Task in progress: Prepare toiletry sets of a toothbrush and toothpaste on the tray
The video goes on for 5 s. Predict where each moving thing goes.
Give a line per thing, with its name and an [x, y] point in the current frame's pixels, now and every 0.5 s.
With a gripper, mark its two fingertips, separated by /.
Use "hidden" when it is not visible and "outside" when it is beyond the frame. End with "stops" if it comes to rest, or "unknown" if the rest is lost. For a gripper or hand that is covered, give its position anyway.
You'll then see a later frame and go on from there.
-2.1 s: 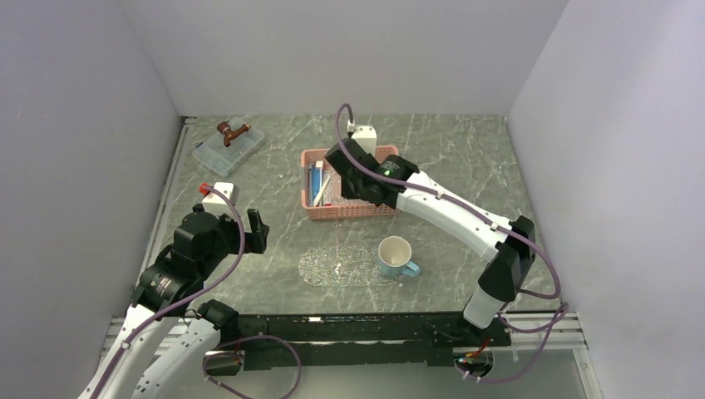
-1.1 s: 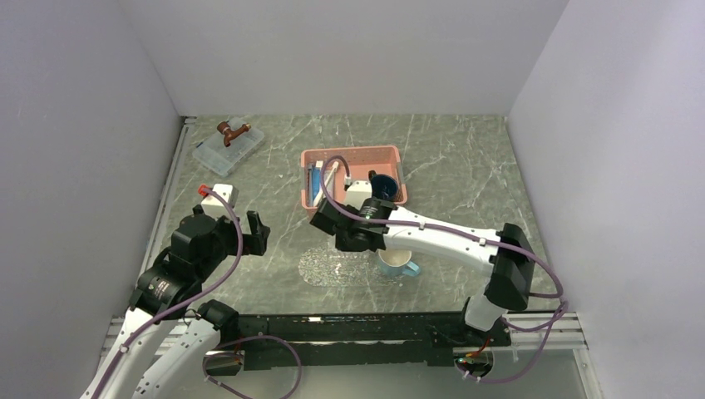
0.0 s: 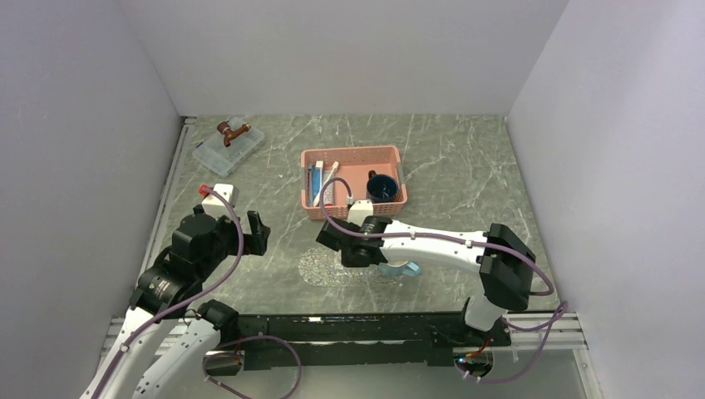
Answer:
robot's right gripper: [352, 259]/[356, 259] [353, 259]/[357, 259] [352, 262]/[359, 262] [350, 251]/[360, 251] [350, 224]/[361, 223] [376, 191]/[386, 190] [369, 181]/[378, 180] [367, 180]/[376, 178] [382, 174]/[392, 171] [386, 176]/[396, 173] [385, 185]/[395, 183]

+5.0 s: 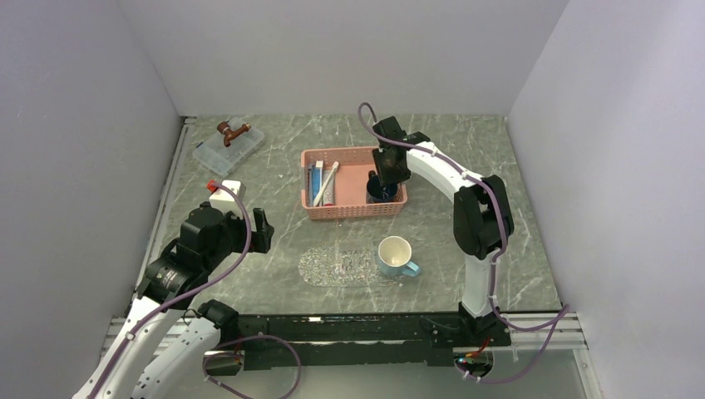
dark blue mug: [381, 188] [378, 186] [375, 184] [372, 171] [350, 168] [325, 178] [301, 209] [303, 242] [307, 248] [312, 254] [315, 257]
robot's left gripper: [239, 224]/[272, 228] [239, 224]/[272, 228] [239, 224]/[272, 228] [239, 224]/[272, 228] [237, 223]/[271, 227] [219, 223]/[255, 224] [199, 227]/[236, 222] stops
robot's right gripper: [385, 185]/[395, 183] [390, 187]/[392, 186] [389, 180]/[389, 180] [388, 169]/[388, 168] [369, 155]/[370, 155] [336, 166]/[337, 166] [307, 195]/[307, 194] [307, 228]/[307, 227] [315, 242]/[315, 242] stops

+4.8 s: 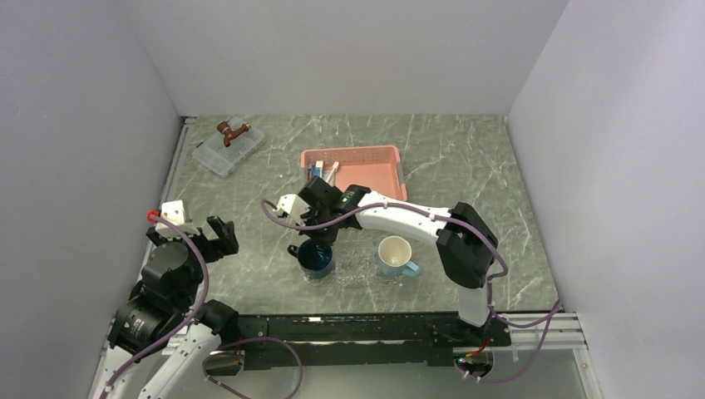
robot's right gripper: [317, 243]/[317, 242] [314, 241]/[316, 234] [311, 225]/[316, 214] [317, 191]/[325, 183] [329, 177]/[342, 170] [330, 170]/[343, 168] [331, 168]/[344, 169] [320, 167]/[329, 169] [314, 172]/[321, 174] [317, 173]/[325, 175] [331, 178]/[340, 180]

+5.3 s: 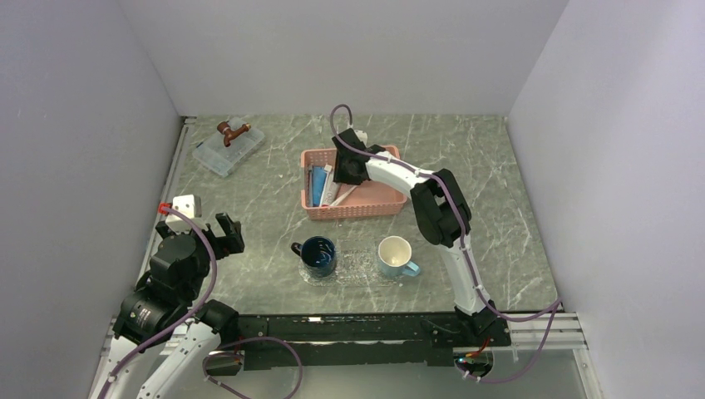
white toothpaste tube with red cap: [331, 188] [331, 188] [331, 188] [333, 188] [338, 176] [345, 160] [346, 179] [342, 232] [336, 258] [329, 261] [329, 261]
robot's left gripper: [201, 227]/[238, 222] [201, 227]/[238, 222] [202, 227]/[239, 222] [203, 227]/[239, 222] [205, 227]/[241, 223] [222, 223]/[257, 225] [257, 214]/[286, 227] [287, 225]/[305, 242] [301, 237]/[312, 254] [306, 251]/[312, 262] [308, 257]/[309, 259]
robot's right gripper: [337, 182]/[347, 183] [332, 182]/[344, 185] [329, 185]/[336, 188] [331, 184]/[331, 184] [341, 164]/[342, 164] [346, 147]/[347, 147] [344, 169]/[345, 169] [337, 224]/[338, 224] [328, 256]/[329, 255] [318, 255]/[318, 255] [318, 256]/[318, 256]

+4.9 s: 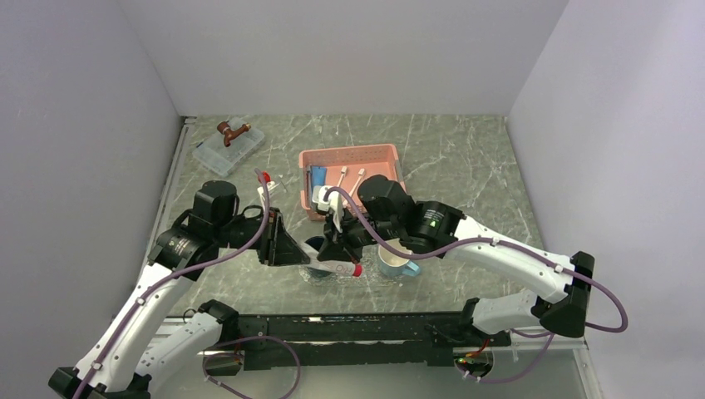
white toothpaste tube with red cap: [329, 261] [330, 260] [330, 255] [337, 244] [344, 232] [348, 231] [350, 234] [349, 238] [346, 242] stops
robot's left gripper: [308, 257]/[310, 260] [309, 256]/[309, 256] [311, 249]/[311, 249] [321, 242]/[321, 242] [341, 231]/[341, 231] [349, 228]/[349, 228] [350, 230]/[350, 230] [348, 234]/[348, 234] [347, 237]/[347, 237] stops
robot's right gripper: [318, 256]/[318, 256] [319, 259]/[321, 246] [337, 237]/[348, 217] [373, 215]/[391, 206] [394, 222]/[413, 216] [397, 228]/[416, 222] stops

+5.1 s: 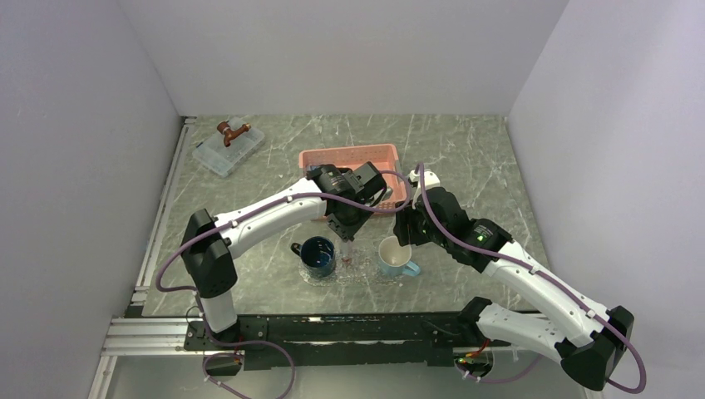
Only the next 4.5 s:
robot's left gripper: [346, 239]/[347, 240] [345, 238]/[349, 242] [343, 234]/[354, 243] [338, 212]/[355, 225] [308, 184]/[334, 195] [309, 171]/[340, 178] [322, 172]/[346, 176] [318, 178]/[337, 181] [314, 182]/[331, 184] [313, 185]/[328, 187]
robot's right gripper: [395, 229]/[414, 224] [395, 229]/[413, 224] [395, 230]/[413, 224] [388, 221]/[407, 216] [369, 199]/[388, 194] [376, 192]/[396, 187] [386, 197]/[407, 192] [385, 206]/[406, 201] stops

